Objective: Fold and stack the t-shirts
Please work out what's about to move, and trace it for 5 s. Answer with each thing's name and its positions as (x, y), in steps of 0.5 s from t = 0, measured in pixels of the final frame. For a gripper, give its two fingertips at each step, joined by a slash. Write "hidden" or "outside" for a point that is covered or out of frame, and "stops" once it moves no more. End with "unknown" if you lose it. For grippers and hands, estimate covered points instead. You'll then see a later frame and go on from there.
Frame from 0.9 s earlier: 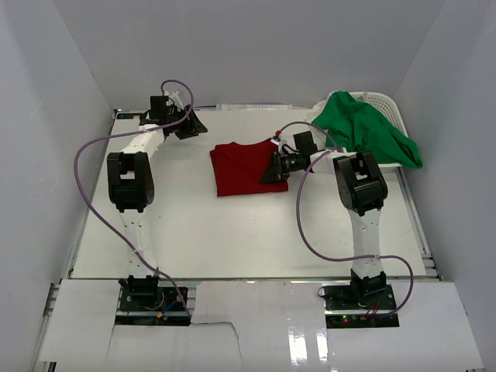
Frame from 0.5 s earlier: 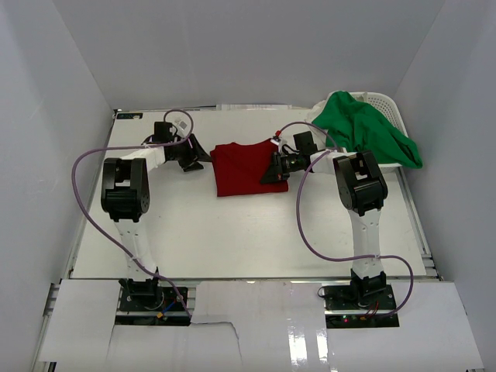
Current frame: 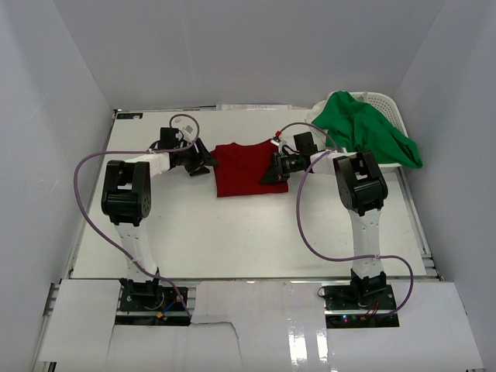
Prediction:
folded red t-shirt: (249, 169) (249, 169) (249, 169) (249, 169) (249, 169) (246, 165) (215, 146) (193, 138) (173, 134) (158, 129) (144, 126)
robot's left gripper: (210, 171)/(219, 164) (212, 172)/(222, 164) (217, 172)/(225, 165) (221, 172)/(225, 169) (223, 172)/(224, 171) (219, 164)/(221, 163) (188, 145)/(189, 145) (168, 136)/(170, 136) (149, 135)/(150, 135) (133, 129)/(134, 129) (116, 127)/(117, 127)
robot's right gripper: (260, 183)/(260, 183) (260, 183)/(260, 183) (260, 184)/(260, 184) (260, 184)/(260, 184) (255, 183)/(261, 182) (260, 165)/(269, 160) (267, 158)/(277, 152) (271, 175)/(281, 169) (272, 180)/(279, 173) (269, 182)/(276, 175) (268, 189)/(275, 184)

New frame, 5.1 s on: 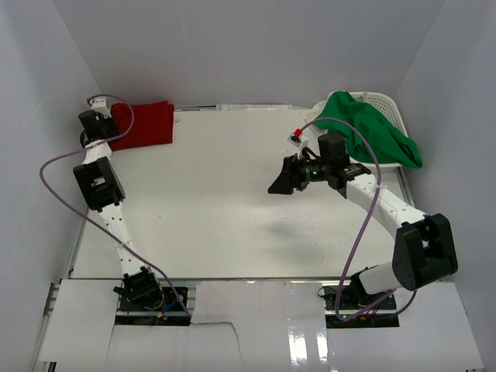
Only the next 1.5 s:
robot's left gripper: (114, 127)/(116, 127) (99, 130)/(112, 127) (104, 131)/(123, 125) (127, 111)/(139, 108)

